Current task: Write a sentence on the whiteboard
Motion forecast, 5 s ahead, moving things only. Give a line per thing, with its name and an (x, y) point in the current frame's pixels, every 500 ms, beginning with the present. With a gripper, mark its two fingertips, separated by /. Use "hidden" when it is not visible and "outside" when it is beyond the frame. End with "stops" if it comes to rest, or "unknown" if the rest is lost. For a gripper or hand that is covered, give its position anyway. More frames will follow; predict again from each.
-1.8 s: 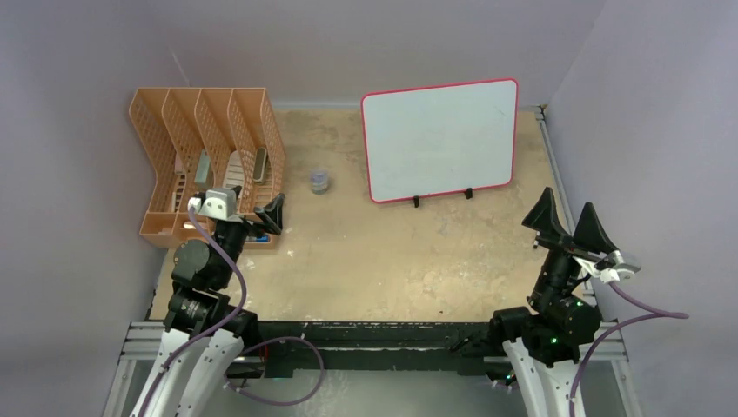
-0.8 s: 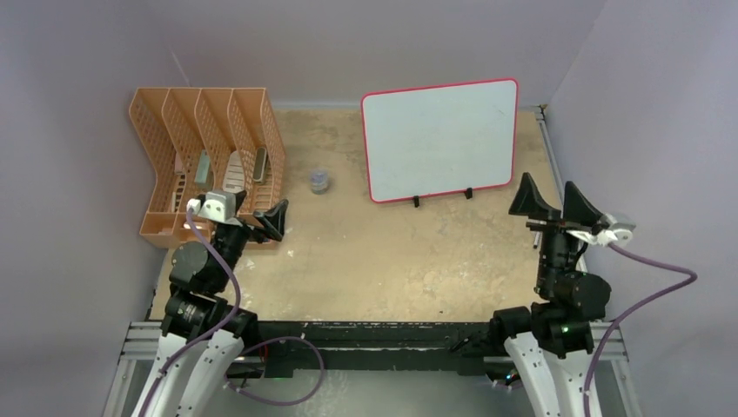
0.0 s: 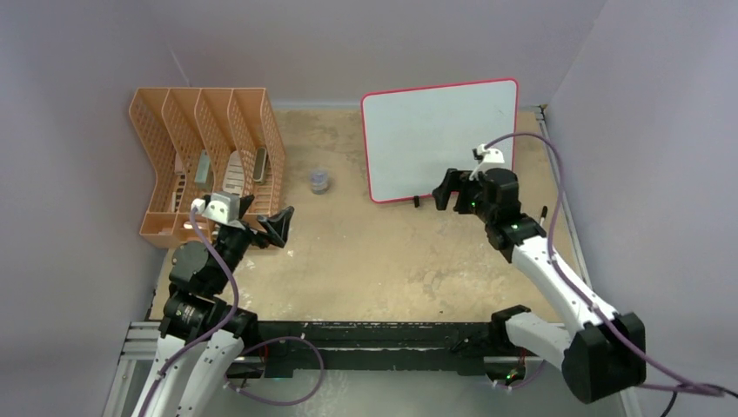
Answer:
robot's right gripper: (433, 191)/(463, 191) (414, 206)/(439, 204) (405, 203)/(430, 200) (403, 203)/(428, 200) (404, 202)/(429, 199) (405, 201)/(431, 199) (405, 203)/(430, 200) (405, 204)/(430, 201) (403, 200)/(428, 198) (407, 196)/(437, 197) (408, 200)/(432, 201)

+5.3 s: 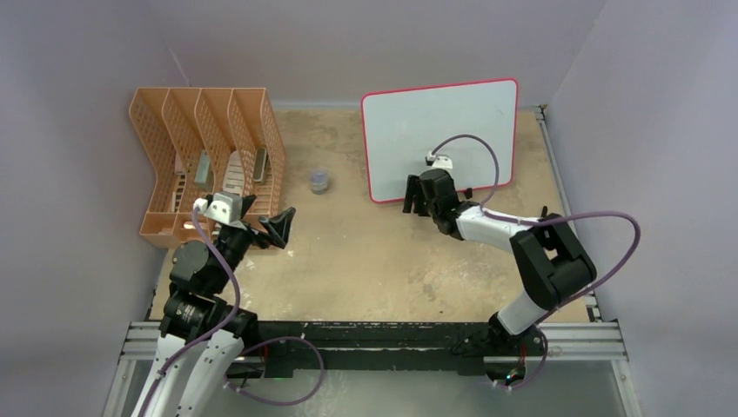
red-framed whiteboard: (439, 141) (439, 141) (442, 139) (416, 158) (387, 178) (359, 198) (361, 197) (373, 192) stops
robot's left gripper: (256, 194)/(292, 207) (256, 194)/(293, 207) (256, 194)/(292, 207) (253, 194)/(290, 205) (246, 194)/(285, 204) (245, 194)/(284, 204) (245, 194)/(284, 204) (245, 194)/(284, 204) (245, 194)/(284, 204) (244, 194)/(283, 204) (238, 195)/(278, 205)
robot's right gripper: (405, 200)/(429, 202) (412, 201)/(418, 201) (412, 200)/(416, 200) (388, 223)/(392, 222) (355, 258)/(359, 257) (345, 268)/(349, 267) (350, 265)/(354, 264) (360, 259)/(364, 258) (364, 260)/(370, 259) (365, 260)/(389, 255) (408, 220)/(437, 223)

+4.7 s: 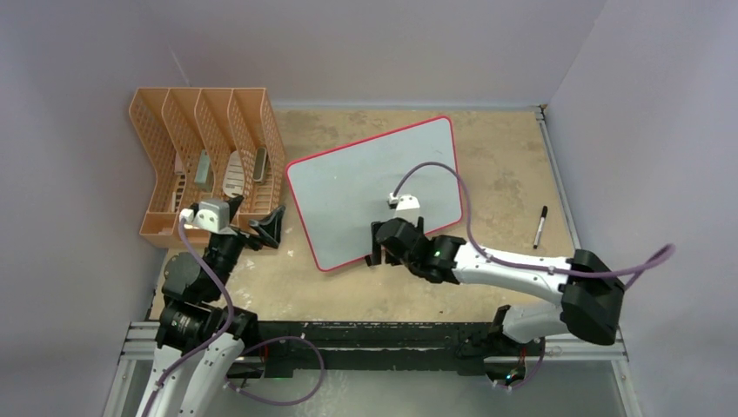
white marker pen: (540, 227) (540, 227) (540, 227) (540, 227) (540, 227) (540, 227) (534, 224) (522, 220) (512, 206) (485, 186) (441, 186)
black marker cap: (544, 211) (544, 211) (544, 211) hidden hidden hidden hidden hidden hidden (464, 157) (435, 164)
robot's left gripper: (242, 194)/(282, 204) (238, 196)/(278, 206) (244, 197)/(282, 209) (243, 198)/(282, 210) (243, 198)/(281, 211) (242, 198)/(281, 211) (242, 199)/(280, 211) (241, 199)/(280, 211) (250, 198)/(288, 212) (283, 190)/(316, 204) (320, 190)/(346, 197)
robot's right gripper: (374, 248)/(401, 244) (424, 216)/(453, 221) (488, 192)/(513, 208) (534, 204)/(554, 224) (534, 216)/(550, 230) (534, 220)/(544, 228) (531, 220)/(537, 224) (522, 218)/(524, 220) (510, 208)/(512, 208) (486, 180)/(488, 180) (439, 184)/(441, 184)

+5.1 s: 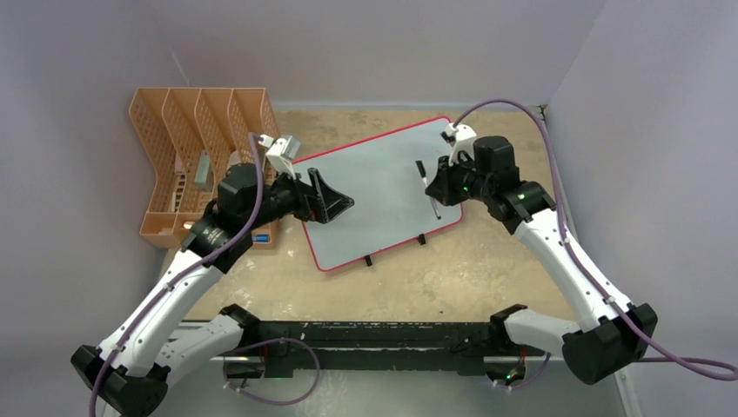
white marker pen: (429, 190) (392, 206) (385, 209) (380, 213) (374, 215) (366, 213) (364, 200) stops
black marker cap: (421, 168) (378, 186) (369, 190) (365, 194) (356, 199) (344, 201) (338, 192) (337, 189) (337, 188) (335, 189) (320, 180)
robot's left gripper: (328, 194)/(352, 200) (346, 189)/(364, 194) (361, 188)/(369, 190) (366, 190)/(370, 192) (366, 189)/(368, 189) (346, 194)/(347, 193) (340, 184)/(339, 182) (339, 179)/(339, 178) (339, 178)/(339, 177) (339, 178)/(338, 177) (328, 178)/(328, 177)
robot's right gripper: (427, 189)/(429, 189) (392, 206)/(393, 205) (380, 210)/(381, 209) (377, 213)/(378, 211) (374, 211)/(375, 210) (372, 215)/(381, 199) (375, 209)/(382, 195) (365, 204)/(369, 197) stops

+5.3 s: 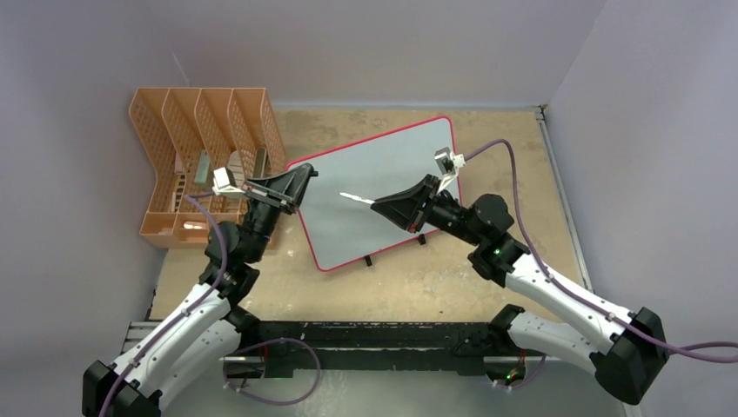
white marker pen: (367, 200) (397, 191) (430, 178) (451, 175) (462, 176) (462, 176) (461, 174) (450, 170) (427, 172) (415, 172) (404, 174)
black marker cap: (309, 173) (331, 209) (356, 250) hidden (371, 285) hidden (371, 285) stops
robot's left gripper: (309, 165)/(308, 164) (326, 180)/(327, 180) (353, 239)/(355, 240) (374, 275)/(377, 277) (373, 284)/(376, 287) (373, 281)/(382, 291) (380, 241)/(396, 256) (317, 173)/(340, 181) (263, 161)/(279, 161) (285, 183)/(292, 184) (296, 185)/(297, 186)
robot's right gripper: (373, 203)/(373, 202) (397, 192)/(399, 190) (434, 180)/(437, 179) (455, 179)/(459, 179) (462, 180)/(465, 179) (463, 180)/(466, 179) (463, 177)/(467, 177) (450, 173)/(453, 173) (426, 174)/(430, 173) (415, 174)/(418, 173) (404, 177)/(407, 176)

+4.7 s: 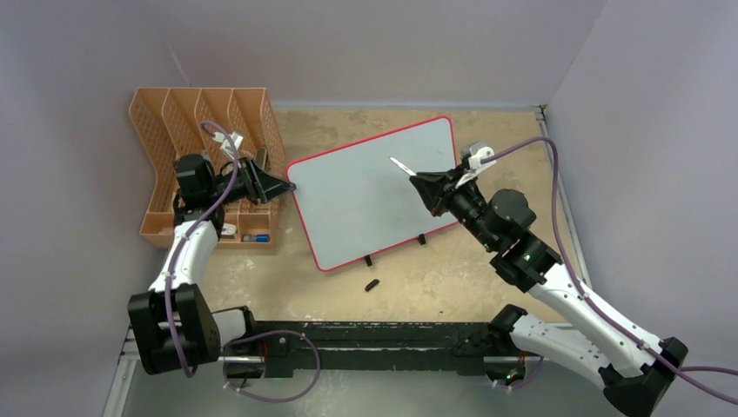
white marker pen: (411, 172) (401, 175) (394, 177) (384, 182) (370, 189) (353, 192) (340, 197) (333, 197) (330, 194) (327, 191) (322, 189)
robot's left gripper: (289, 183)/(294, 184) (298, 185)/(299, 186) (306, 188)/(306, 188) stops
robot's right gripper: (412, 175)/(415, 173) (401, 179)/(404, 177) (397, 179)/(400, 177) (385, 188)/(388, 186) (374, 190)/(377, 188) (345, 196)/(349, 194) (334, 197)/(337, 195) (329, 194)/(333, 192) (326, 192)/(329, 190) stops

